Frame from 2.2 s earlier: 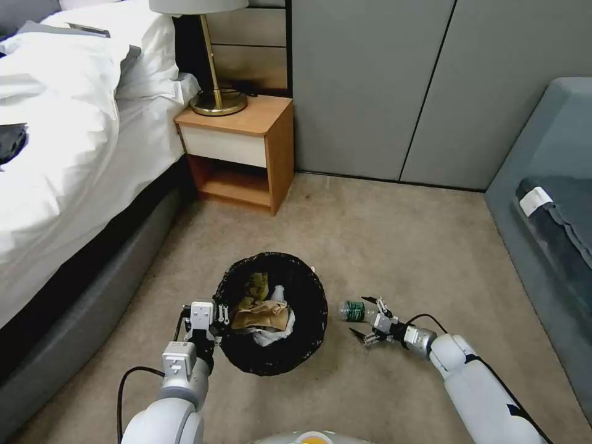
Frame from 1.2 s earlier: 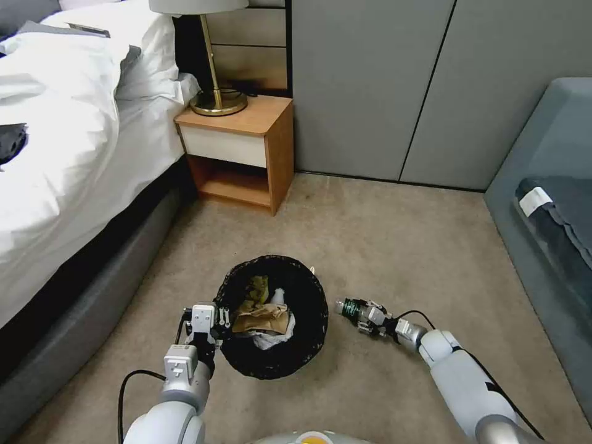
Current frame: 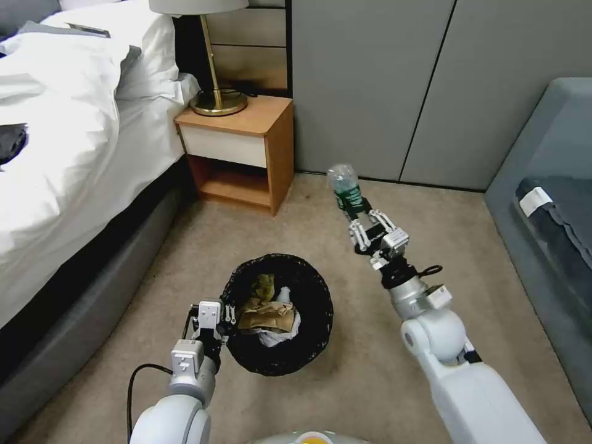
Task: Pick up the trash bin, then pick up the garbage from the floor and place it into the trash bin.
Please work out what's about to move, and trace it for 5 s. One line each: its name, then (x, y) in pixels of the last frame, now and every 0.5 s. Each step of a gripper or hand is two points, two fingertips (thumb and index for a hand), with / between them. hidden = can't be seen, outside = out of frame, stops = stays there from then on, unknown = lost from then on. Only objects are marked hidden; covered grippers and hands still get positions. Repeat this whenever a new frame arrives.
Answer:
plastic bottle with green label: (350, 196) (273, 263) (269, 285) (272, 338) (268, 336) stops
crushed red paper cup: hidden hidden hidden hidden hidden (298, 288) hidden (310, 288) (339, 293) (373, 302) (387, 305)
gold foil snack wrapper: hidden hidden hidden hidden hidden hidden hidden hidden (220, 433) (236, 419) (244, 412)
right gripper: (342, 201)/(362, 196) (265, 275)/(283, 263) (260, 291)/(280, 278) (253, 301)/(291, 269) (296, 247)/(344, 220) (368, 213)/(427, 200) (393, 242)/(447, 239) (384, 253)/(436, 248) (378, 253)/(430, 246) (377, 252)/(429, 245) (386, 245)/(433, 245)

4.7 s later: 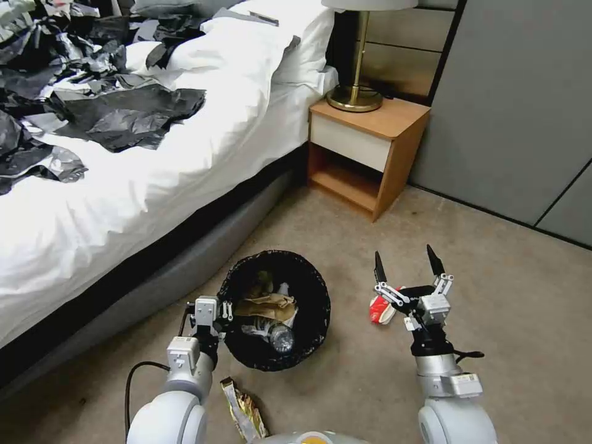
crushed red paper cup: (387, 305) (387, 305) (387, 305) (387, 305) (386, 301) (386, 297) (385, 276) (361, 217) (274, 274) (273, 293) (281, 299)
right gripper: (376, 251)/(428, 244) (390, 252)/(431, 254) (387, 287)/(412, 291) (376, 293)/(400, 294) (380, 291)/(396, 291) (383, 289)/(393, 289) (386, 269)/(390, 268) (364, 209)/(369, 207) (277, 272)/(282, 269) (267, 284)/(275, 276) (262, 292)/(285, 270)

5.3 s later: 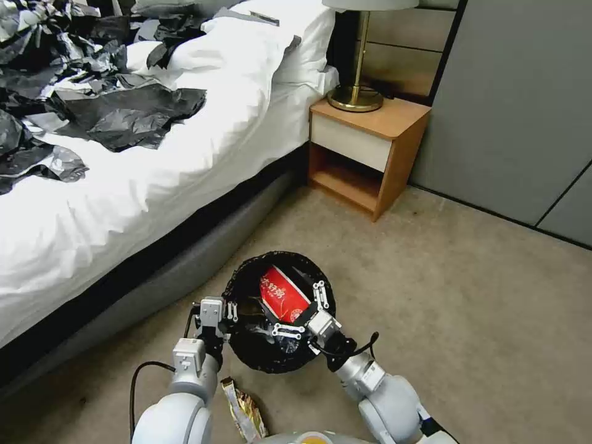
plastic bottle with green label: (274, 337) (270, 334) (269, 332) (268, 332) (268, 333) (267, 333) (266, 335) (265, 336) stops
gold foil snack wrapper: (244, 412) (244, 412) (244, 412) (253, 408) (279, 402) (309, 399) (341, 403) (361, 405) (361, 401) (354, 352) (350, 321)
black plastic bag: hidden hidden hidden hidden hidden (46, 61) (136, 49) (191, 41) (195, 39) (213, 34) (222, 31)
right gripper: (256, 299)/(292, 266) (326, 237)/(384, 212) (391, 235)/(453, 225) (394, 239)/(453, 233) (389, 236)/(447, 228) (386, 232)/(443, 224) (384, 233)/(441, 226) (381, 233)/(439, 226) (379, 234)/(436, 226) stops
human hand on the left: outside outside outside outside outside outside outside (64, 89)/(61, 96) (72, 87)/(69, 93) (93, 76)/(89, 83) (105, 68)/(101, 77)
human hand on the right: outside outside outside outside outside outside outside (151, 56)/(168, 53) (179, 49)/(195, 45) (201, 39)/(211, 37) (204, 34)/(216, 32)

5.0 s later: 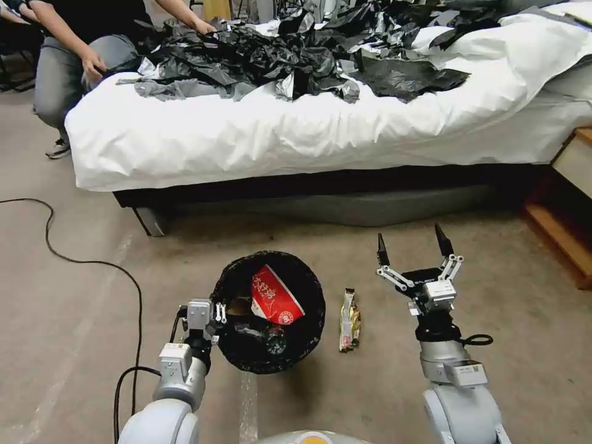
gold foil snack wrapper: (350, 321) (350, 321) (350, 321) (350, 321) (350, 321) (350, 321) (350, 321) (349, 321) (351, 319) (356, 315) (362, 293)
black plastic bag: (222, 31) (222, 31) (222, 31) (222, 31) (240, 19) (191, 7) (162, 8) (151, 18) (148, 29) (150, 36) (148, 36)
right gripper: (379, 232)/(436, 222) (377, 226)/(434, 216) (364, 224)/(416, 215) (349, 241)/(391, 238) (338, 270)/(376, 265) (330, 295)/(361, 286) (330, 304)/(355, 296) (336, 307)/(354, 300) (346, 311)/(355, 305) (357, 309)/(362, 306) (365, 288)/(369, 286)
human hand on the left: (105, 68)/(101, 77) (103, 66)/(99, 73) (104, 63)/(100, 71) (105, 61)/(101, 68) (105, 62)/(103, 68) (104, 18)/(106, 24) outside outside (118, 24)/(124, 42) (120, 31)/(122, 43) (120, 32)/(121, 44)
human hand on the right: (204, 34)/(216, 32) (216, 28)/(225, 25) (215, 24)/(225, 22) (184, 39)/(200, 34) outside outside outside outside (142, 22)/(139, 26) (176, 28)/(183, 36) (173, 29)/(183, 33)

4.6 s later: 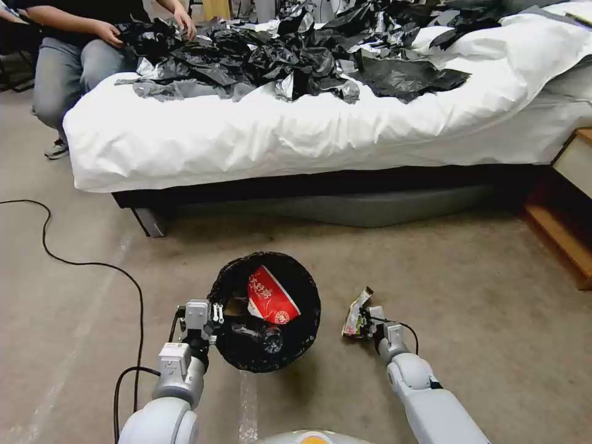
gold foil snack wrapper: (357, 314) (364, 288) (355, 234) (327, 257) (298, 281) (270, 304) (270, 309) (270, 314) (270, 313) stops
black plastic bag: (150, 37) (148, 36) (148, 36) (151, 32) (154, 27) (157, 23) (160, 30) (163, 37) (171, 39) (180, 39) (234, 41)
left gripper: (208, 302)/(215, 303) (209, 302)/(216, 302) (213, 302)/(219, 303) (215, 302)/(222, 303) (218, 302)/(224, 303) (220, 302)/(227, 303) (220, 302)/(226, 303) (219, 302)/(226, 303) (219, 301)/(225, 302) stops
right gripper: (359, 309)/(364, 306) (366, 283)/(371, 281) (356, 222)/(361, 221) (327, 246)/(332, 244) (298, 270)/(303, 267) (268, 294)/(275, 290) (265, 296)/(292, 268) (262, 298)/(308, 247) (302, 282)/(353, 245) (353, 263)/(404, 248) (371, 253)/(421, 246)
human hand on the left: (120, 32)/(122, 43) (119, 32)/(121, 44) (119, 31)/(123, 45) (121, 28)/(121, 41) (124, 25)/(120, 37) (126, 22)/(118, 32) (128, 38)/(123, 47) (131, 54)/(128, 62) (134, 57)/(131, 64) (137, 57)/(134, 63) (191, 50)/(186, 55)
human hand on the right: (182, 29)/(191, 38) (170, 29)/(180, 31) (172, 29)/(180, 31) (181, 21)/(190, 23) (191, 13)/(199, 15) (200, 6)/(209, 6) (181, 11)/(191, 12) (163, 16)/(174, 17) (174, 18)/(185, 18) (192, 18)/(204, 19) (255, 21)/(266, 22)

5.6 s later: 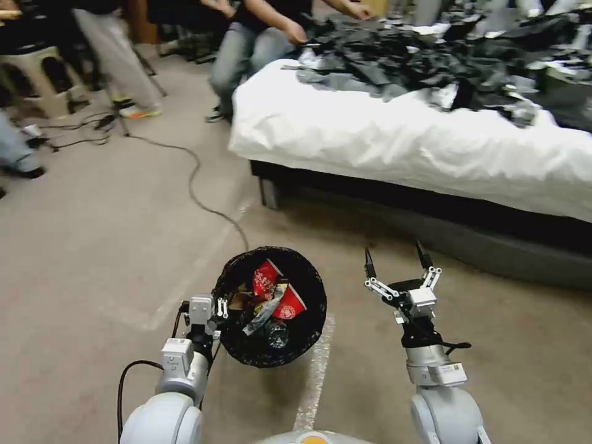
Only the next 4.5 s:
trash bin with black liner: (270, 307) (268, 306) (268, 305) (266, 305) (266, 306) (266, 307) (264, 314) (261, 321) (261, 316) (264, 308)
plastic bottle with green label: (264, 330) (262, 329) (261, 328) (259, 328) (260, 329) (260, 331) (260, 338) (261, 347) (263, 340) (270, 320)
crushed red paper cup: (278, 290) (276, 290) (276, 289) (273, 289) (274, 290) (274, 291) (273, 300) (272, 311) (273, 308) (274, 297)
gold foil snack wrapper: (265, 308) (264, 306) (263, 305) (261, 306) (262, 307) (261, 309) (260, 318) (260, 330) (262, 325) (266, 307)
black plastic bag: (340, 39) (430, 54) (546, 76) hidden hidden hidden hidden hidden hidden hidden
left gripper: (213, 297)/(219, 298) (210, 296)/(216, 297) (210, 295)/(216, 296) (208, 296)/(215, 297) (209, 297)/(215, 298) (209, 298)/(216, 299) (208, 305)/(214, 306) (207, 313)/(213, 314) (209, 311)/(216, 312) (211, 305)/(226, 303)
right gripper: (366, 247)/(416, 240) (362, 251)/(411, 242) (360, 251)/(408, 241) (358, 251)/(406, 240) (359, 251)/(407, 240) (359, 251)/(407, 240) (358, 253)/(406, 242) (358, 256)/(406, 244) (354, 260)/(402, 247) (348, 267)/(395, 253)
human hand on the left: (305, 38)/(300, 43) (391, 43)/(385, 50) (523, 61)/(511, 65) outside outside outside outside outside outside outside
human hand on the right: (360, 19)/(371, 18) (433, 44)/(451, 46) (536, 56)/(555, 60) outside outside outside outside outside outside outside

